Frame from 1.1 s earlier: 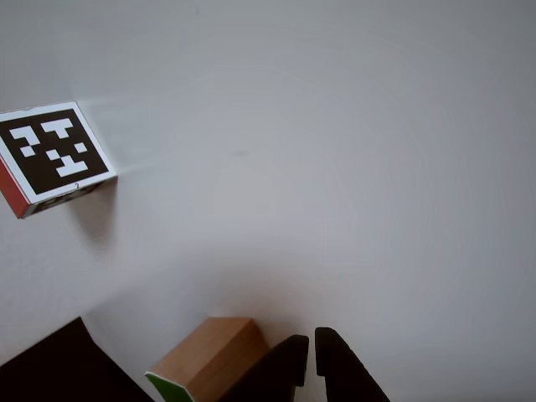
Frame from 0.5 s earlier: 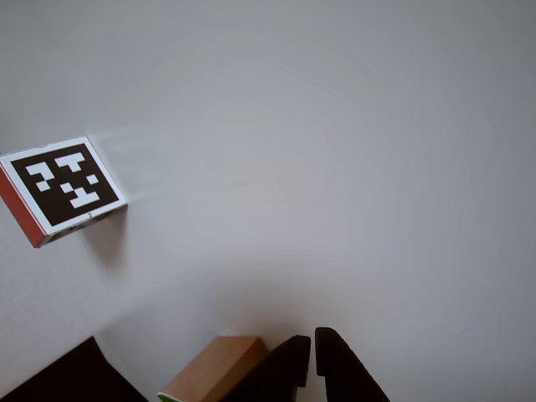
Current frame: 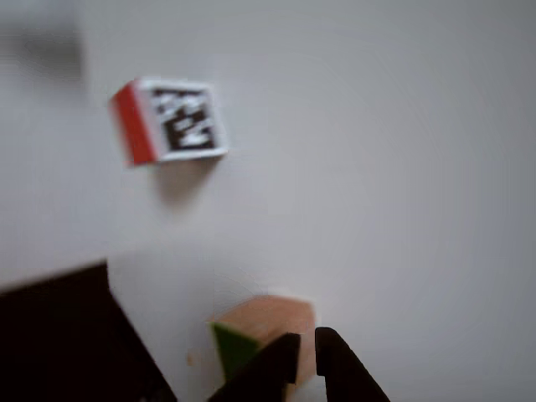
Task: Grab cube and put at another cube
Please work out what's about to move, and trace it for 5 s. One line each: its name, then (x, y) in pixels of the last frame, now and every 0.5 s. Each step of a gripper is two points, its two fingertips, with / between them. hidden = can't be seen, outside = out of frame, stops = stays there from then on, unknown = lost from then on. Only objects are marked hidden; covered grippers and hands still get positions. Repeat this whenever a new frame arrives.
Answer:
wooden cube with green top: (266, 348) (304, 281) (238, 259) (201, 247) (196, 251) (223, 312) (229, 373) stops
black two-finger gripper: (295, 334)/(321, 328) (212, 322)/(323, 325) (142, 325)/(323, 324) (135, 327)/(323, 324) (133, 327)/(323, 324) (129, 327)/(323, 323) (133, 327)/(323, 323) (135, 326)/(323, 323) stops

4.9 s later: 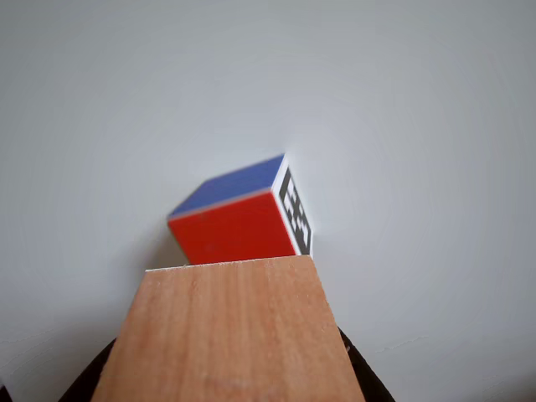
wooden cube with green top: (229, 373) (229, 373) (229, 373) (228, 373) (228, 301) (228, 229) (263, 152) (269, 99) (125, 150) (50, 184) (22, 207)
black two-finger gripper: (139, 326)/(323, 323) (139, 326)/(323, 323) (139, 326)/(323, 323) (137, 327)/(322, 323) (114, 330)/(322, 323) (92, 334)/(322, 323) (98, 339)/(322, 325) (133, 343)/(321, 327) (254, 339)/(321, 329) (303, 337)/(321, 329) (303, 336)/(321, 328)

